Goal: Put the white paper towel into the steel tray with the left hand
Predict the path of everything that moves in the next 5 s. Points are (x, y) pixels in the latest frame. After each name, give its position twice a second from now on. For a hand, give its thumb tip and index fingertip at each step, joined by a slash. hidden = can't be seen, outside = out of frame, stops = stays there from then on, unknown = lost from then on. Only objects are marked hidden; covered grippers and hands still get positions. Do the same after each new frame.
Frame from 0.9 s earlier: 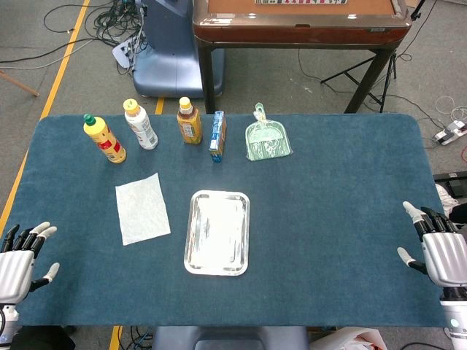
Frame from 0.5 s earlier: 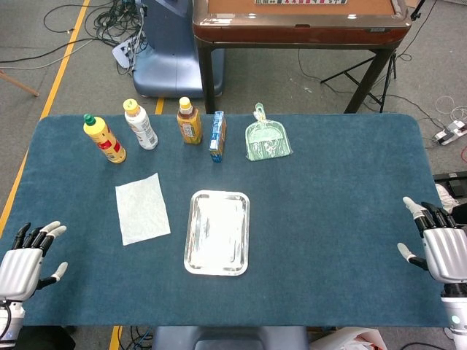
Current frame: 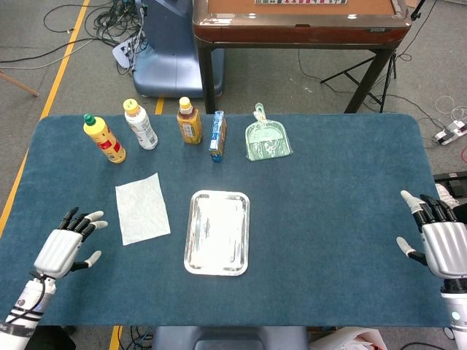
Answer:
white paper towel: (142, 209) (142, 209) (142, 209) (142, 209) (141, 209) (140, 208) (138, 205) (135, 199) (133, 193) (136, 192) (158, 195)
left robot hand: (100, 252)/(107, 223) (126, 247)/(133, 223) (144, 241)/(153, 213) (158, 240)/(167, 212) (158, 238)/(165, 210) (156, 237)/(160, 209) (151, 234)/(153, 207) (146, 228)/(146, 204) (141, 218)/(140, 201) (145, 214)/(144, 203) (169, 212)/(167, 204)
right robot hand: (398, 238)/(402, 192) (395, 241)/(399, 195) (398, 243)/(402, 198) (401, 244)/(405, 199) (404, 245)/(410, 200) stops

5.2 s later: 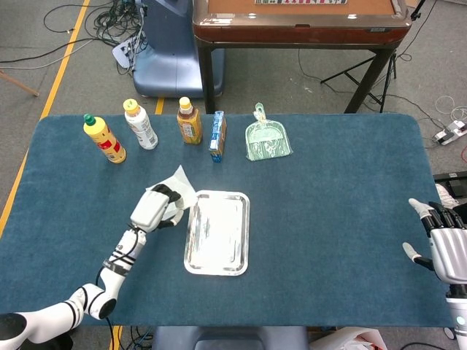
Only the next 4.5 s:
white paper towel: (171, 195) (211, 213) (220, 224) (221, 227) (220, 228) (220, 230) stops
left robot hand: (182, 211)/(180, 203) (215, 233)/(218, 224) (227, 249)/(229, 240) (229, 252)/(231, 241) (227, 253)/(234, 232) (224, 257)/(240, 224) (217, 252)/(233, 218) (183, 231)/(190, 193) (124, 222)/(119, 182) (96, 238)/(86, 198)
right robot hand: (404, 244)/(409, 199) (405, 244)/(411, 200) (406, 245)/(413, 201) (405, 246)/(411, 202) (407, 248)/(415, 204) (409, 249)/(417, 206) (409, 249)/(416, 205) (410, 248)/(418, 204) (408, 249)/(414, 205) (405, 251)/(410, 207)

